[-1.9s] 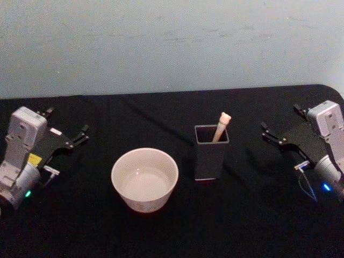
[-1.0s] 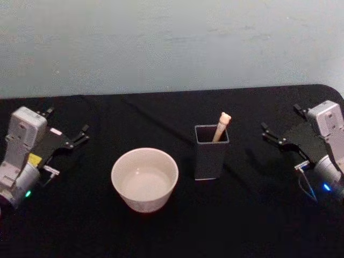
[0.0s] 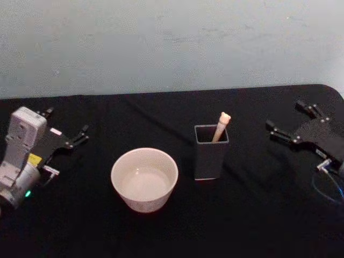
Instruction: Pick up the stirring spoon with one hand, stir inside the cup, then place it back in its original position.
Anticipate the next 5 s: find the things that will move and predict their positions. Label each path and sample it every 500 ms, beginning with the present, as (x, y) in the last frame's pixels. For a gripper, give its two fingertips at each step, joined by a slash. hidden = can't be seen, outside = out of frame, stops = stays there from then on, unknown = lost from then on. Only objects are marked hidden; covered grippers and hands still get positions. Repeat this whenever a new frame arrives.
metal spoon with beige handle: (216, 142) (216, 142) (216, 142) (216, 142) (216, 142) (216, 142) (216, 143) (217, 143) (217, 142) (218, 131) (215, 110)
robot's right gripper: (270, 124)/(299, 105) (242, 141)/(267, 120) (220, 137)/(244, 117) (212, 130)/(235, 112) (212, 129)/(235, 112) (213, 128)/(234, 112) (218, 124)/(229, 115) (221, 122)/(227, 118) (221, 122)/(227, 118) (225, 108)/(230, 104) (234, 75)/(240, 72)

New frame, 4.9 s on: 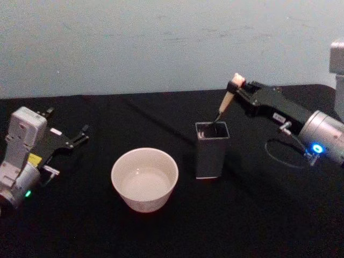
metal spoon with beige handle: (220, 111) (198, 107) (177, 111) (163, 147) (155, 158) (152, 152) (148, 147) (164, 159) (150, 170) (137, 165) (150, 147)
robot's right gripper: (232, 84)/(238, 81) (228, 52)/(234, 50) (186, 85)/(191, 81) (166, 124)/(170, 118) (150, 147)/(154, 140) (130, 142)/(135, 135) (145, 124)/(151, 118) (163, 135)/(168, 129) (150, 151)/(154, 145) (132, 144)/(137, 138) (146, 123)/(152, 117)

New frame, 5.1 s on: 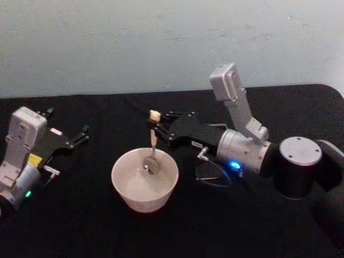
metal spoon with beige handle: (153, 144) (158, 159) (152, 164) (139, 162) (150, 152) (160, 163) (150, 171) (153, 160) (157, 148) (157, 160) (164, 134)
robot's right gripper: (152, 121)/(157, 116) (163, 136)/(167, 129) (146, 151)/(150, 144) (130, 143)/(134, 137) (147, 128)/(152, 122) (161, 144)/(166, 138) (143, 151)/(147, 144) (135, 135)/(140, 129) (157, 126)/(162, 121) (157, 141)/(162, 135) (167, 108)/(173, 104)

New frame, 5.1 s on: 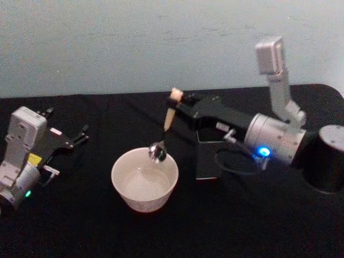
metal spoon with beige handle: (166, 127) (204, 97) (230, 96) (224, 111) (219, 128) (217, 139) (216, 141) stops
robot's right gripper: (172, 100)/(178, 96) (217, 63)/(223, 61) (245, 67)/(251, 64) (234, 83)/(239, 80) (224, 104)/(229, 101) (220, 118)/(226, 114) (220, 120)/(226, 117) (220, 120)/(226, 116) (214, 122)/(229, 113) (211, 125)/(234, 111) (226, 86)/(256, 74)

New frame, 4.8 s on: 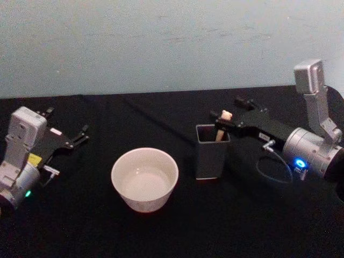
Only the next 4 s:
robot's right gripper: (213, 114)/(238, 100) (250, 75)/(285, 65) (253, 126)/(285, 115) stops

